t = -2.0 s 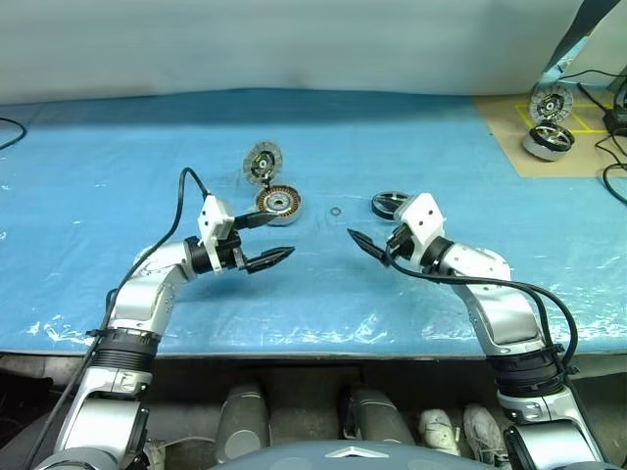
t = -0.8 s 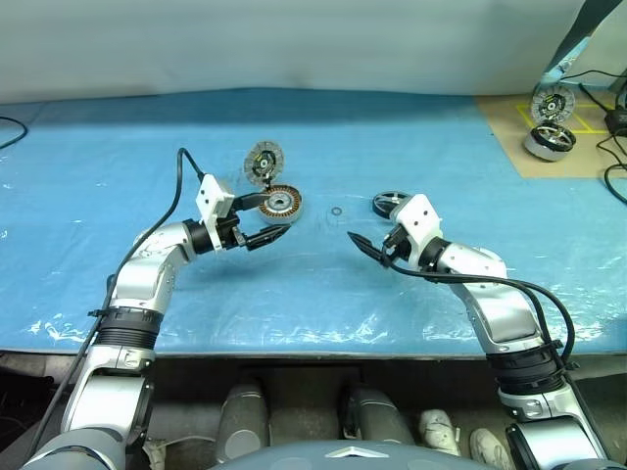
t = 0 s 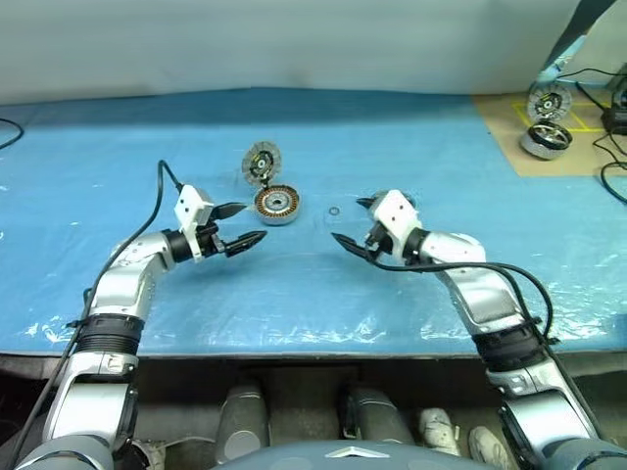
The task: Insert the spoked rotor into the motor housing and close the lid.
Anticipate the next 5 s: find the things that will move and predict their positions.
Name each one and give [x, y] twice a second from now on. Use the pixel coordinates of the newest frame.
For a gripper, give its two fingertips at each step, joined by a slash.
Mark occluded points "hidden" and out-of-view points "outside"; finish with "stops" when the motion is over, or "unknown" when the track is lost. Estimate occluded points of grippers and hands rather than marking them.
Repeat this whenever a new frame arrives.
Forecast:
motor housing with lid: [274, 192] [274, 192] [274, 192] [274, 192] [274, 192] [291, 202] [316, 220] [316, 230] [317, 241] stops
spoked rotor: [393, 206] [396, 203] hidden [394, 203] [394, 203] [397, 206] [405, 211] [403, 210] stops
left gripper: [248, 206]/[267, 232] [234, 214]/[257, 239] [254, 196]/[278, 223] [248, 212]/[272, 238] [247, 224]/[272, 250] [254, 221]/[279, 245] [265, 222]/[290, 247] [269, 223]/[294, 249] [274, 225]/[297, 251] [277, 227]/[300, 252] [278, 229]/[300, 255]
right gripper: [331, 233]/[356, 201] [277, 210]/[297, 189] [283, 228]/[298, 201] [259, 231]/[274, 206] [265, 228]/[277, 206] [291, 234]/[297, 214] [322, 251]/[326, 232] [319, 259]/[325, 239] [317, 267]/[325, 246] [318, 274]/[327, 244] [330, 270]/[328, 241]

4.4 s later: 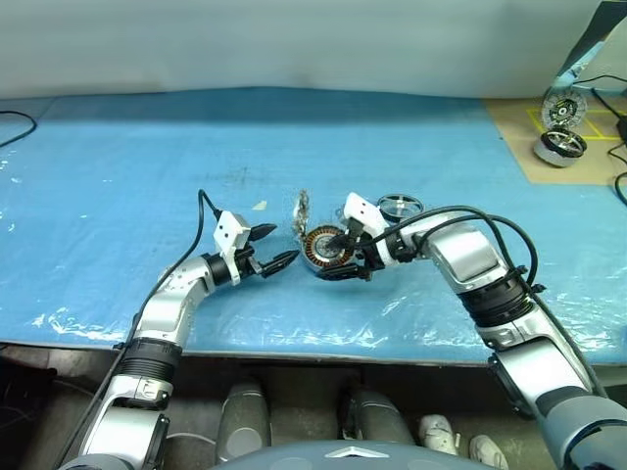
motor housing with lid: [320, 238] [318, 238] [316, 237] [315, 237] [315, 235] [324, 230] [315, 216] stops
right gripper: [315, 274]/[326, 245] [328, 271]/[328, 242] [340, 268]/[330, 238] [343, 266]/[326, 242] [341, 262]/[327, 244] [339, 264]/[329, 243] [319, 253]/[313, 230] [299, 253]/[294, 221] [320, 257]/[320, 221] [342, 220]/[362, 200] [341, 211]/[360, 200]

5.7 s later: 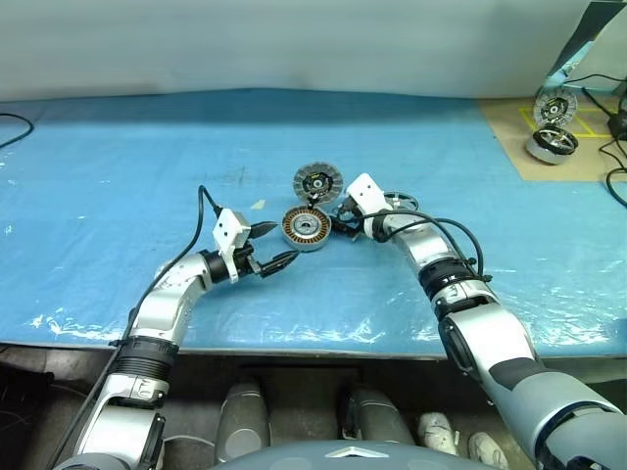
small metal washer: [337, 211] [345, 213] [354, 220] [340, 222] [313, 212] [308, 220] [304, 223] [303, 216] [305, 225] stops
right gripper: [328, 217]/[337, 209] [342, 215]/[346, 211] [352, 221]/[356, 216] [337, 225]/[342, 218] [310, 215]/[314, 208] [305, 222]/[309, 216] [301, 225]/[304, 219] [300, 219]/[304, 212] [302, 227]/[306, 221] [302, 229]/[307, 218] [301, 226]/[307, 212]

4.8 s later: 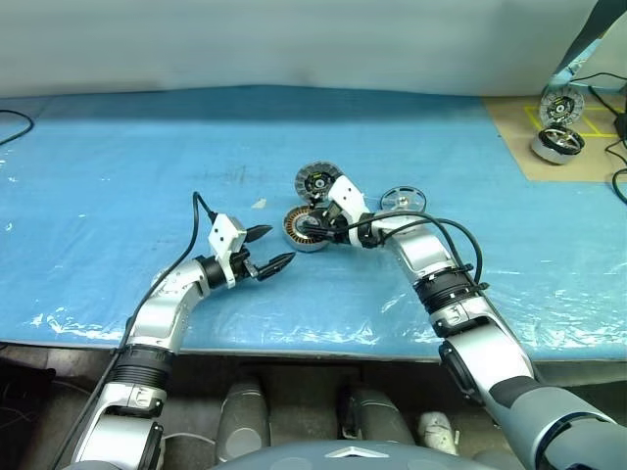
right gripper: [302, 231]/[309, 212] [299, 219]/[304, 211] [300, 221]/[304, 217] [301, 225]/[304, 221] [298, 223]/[302, 219] [300, 218]/[304, 214] [300, 224]/[303, 220] [300, 230]/[303, 226] [298, 225]/[302, 220] [302, 218]/[306, 214] [302, 212]/[306, 208]

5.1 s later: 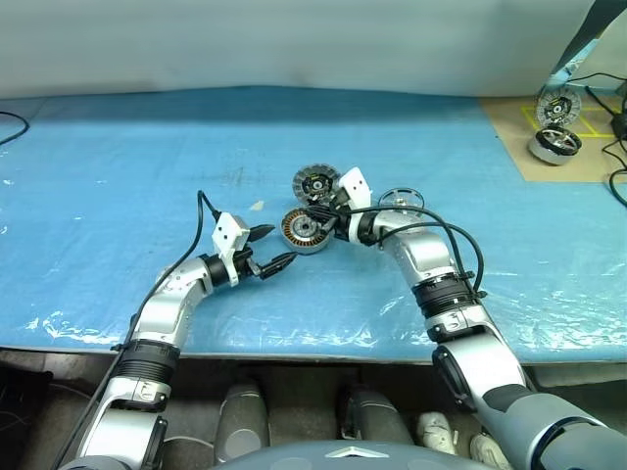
spoked rotor: [402, 206] [402, 206] [400, 206] [398, 207] [396, 206] [399, 206] [401, 206] [403, 206] [410, 208] [409, 202] [414, 201]
right gripper: [302, 211]/[306, 207] [300, 224]/[304, 219] [301, 227]/[305, 223] [299, 231]/[302, 226] [297, 231]/[300, 226] [325, 218]/[329, 212] [392, 188]/[399, 177] [403, 208]/[400, 198] [409, 215]/[404, 203] [411, 203]/[407, 196] [415, 212]/[410, 201]

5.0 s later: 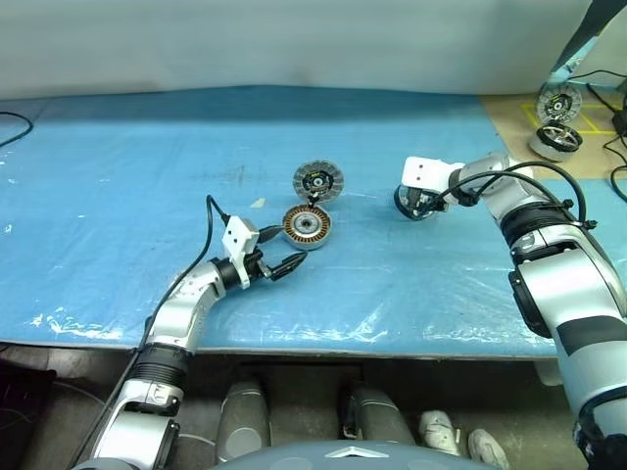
spoked rotor: [414, 201] [414, 202] [414, 202] [414, 203] [414, 205] [414, 208] [393, 215] [354, 220] [326, 213] [311, 215] [304, 222]
left gripper: [284, 227]/[308, 253] [283, 229]/[307, 254] [283, 230]/[307, 256] [284, 231]/[308, 257] [285, 232]/[308, 258] [285, 232]/[308, 258] [282, 228]/[305, 255] [276, 222]/[298, 250] [270, 221]/[292, 248] stops
right gripper: [415, 212]/[410, 201] [416, 212]/[411, 201] [418, 211]/[413, 200] [420, 212]/[414, 201] [418, 216]/[413, 203] [416, 220]/[413, 205] [394, 227]/[394, 210] [354, 232]/[359, 211] [325, 224]/[332, 204] [312, 226]/[319, 206] [305, 235]/[312, 218]

